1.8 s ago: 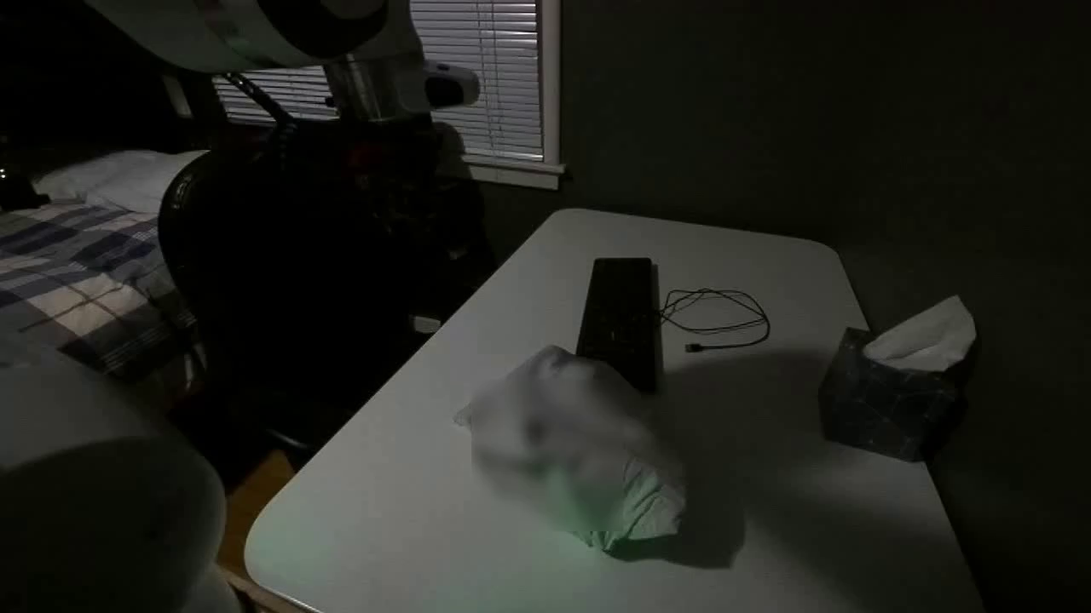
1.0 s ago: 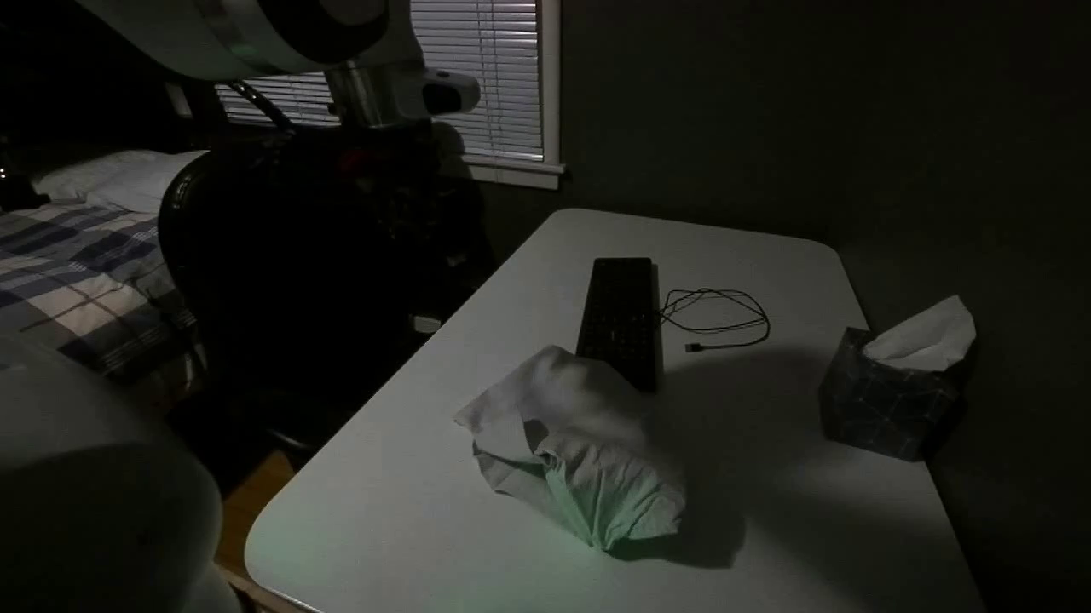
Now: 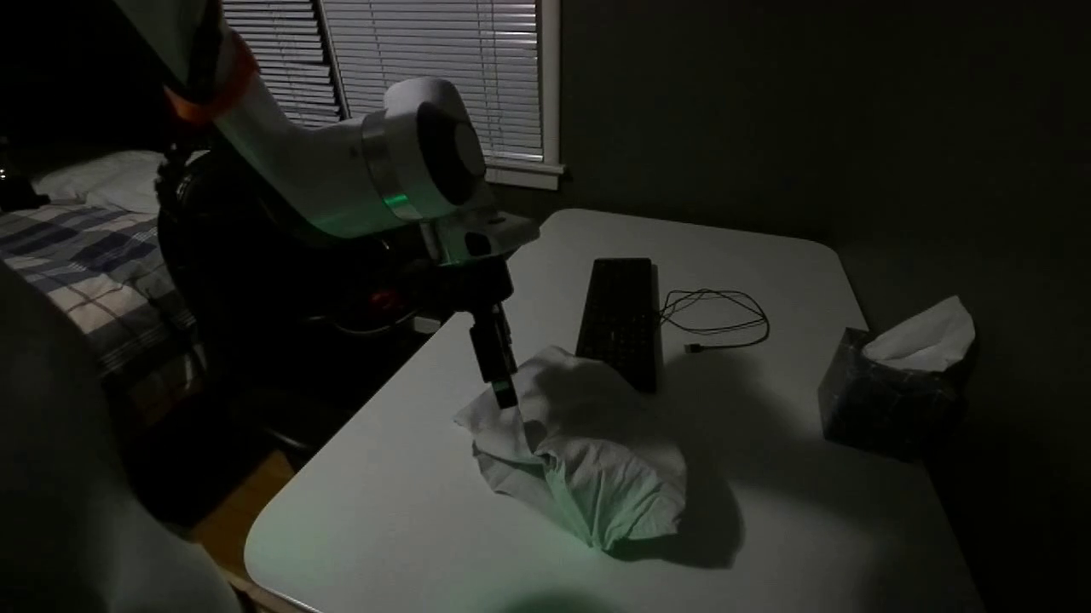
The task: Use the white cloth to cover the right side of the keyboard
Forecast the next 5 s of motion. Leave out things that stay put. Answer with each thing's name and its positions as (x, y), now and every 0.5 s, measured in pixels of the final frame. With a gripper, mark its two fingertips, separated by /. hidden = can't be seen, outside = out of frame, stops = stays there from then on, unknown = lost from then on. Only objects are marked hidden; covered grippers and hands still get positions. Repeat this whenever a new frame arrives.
white cloth: (575, 448) (575, 448) (575, 448) (575, 448) (575, 448) (575, 448) (570, 436) (558, 405) (545, 374) (542, 349) (529, 337)
gripper: (512, 404)/(511, 374) (515, 404)/(518, 374) (497, 413)/(502, 383) (503, 424)/(512, 395) (518, 433)/(526, 412) (522, 430)/(524, 426) (522, 432)/(522, 431) (521, 359)/(521, 358) (509, 229)/(509, 228) (520, 140)/(520, 139) (511, 164)/(511, 164)

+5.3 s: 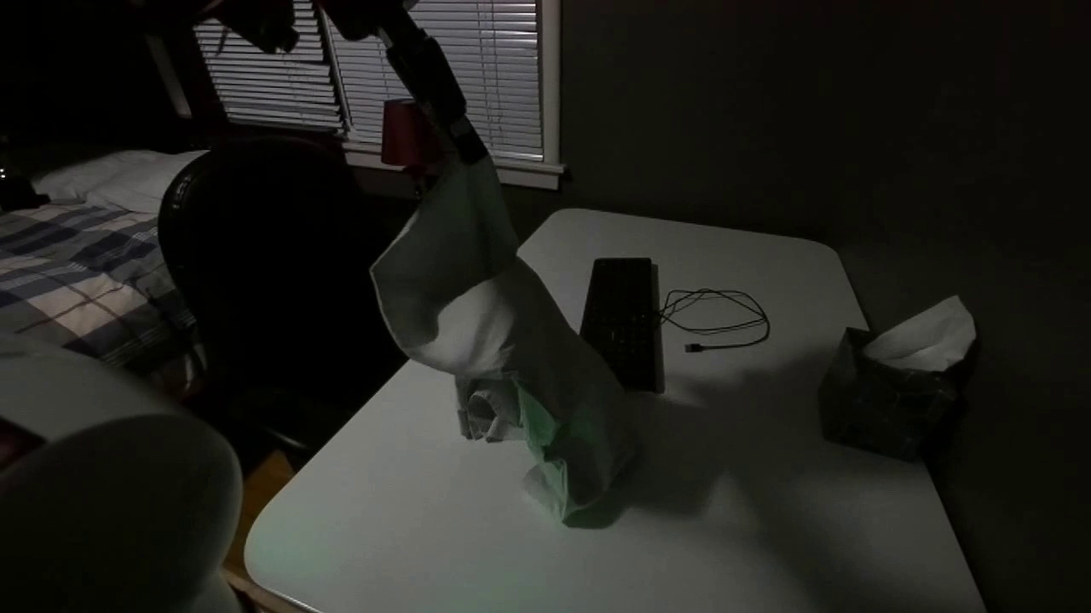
white cloth: (508, 341) (489, 332) (488, 319) (499, 264) (507, 212) (485, 222) (461, 200) (440, 156) (517, 168) (547, 213) (569, 262)
gripper: (481, 156)/(481, 156) (452, 25)/(451, 26) outside outside outside outside outside outside outside outside outside

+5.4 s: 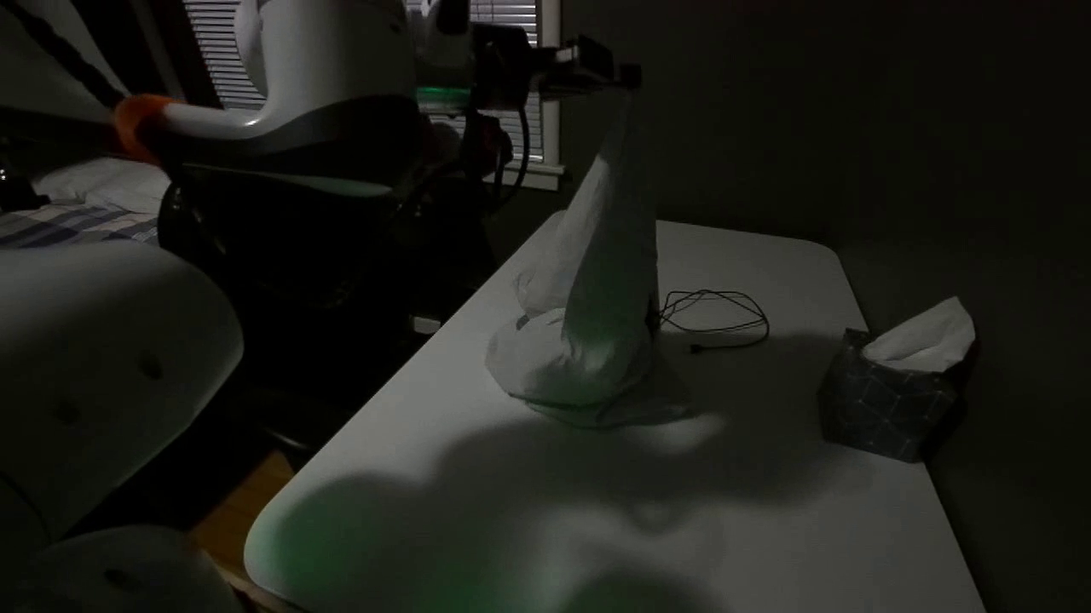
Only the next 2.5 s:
white cloth: (586, 301) (605, 316) (624, 327) (632, 407) (622, 428) (624, 431)
gripper: (638, 84)/(637, 85) (702, 149)/(700, 150) (761, 198)/(759, 201) (771, 185)/(735, 241) (633, 139)/(567, 209) (519, 108)/(440, 156)

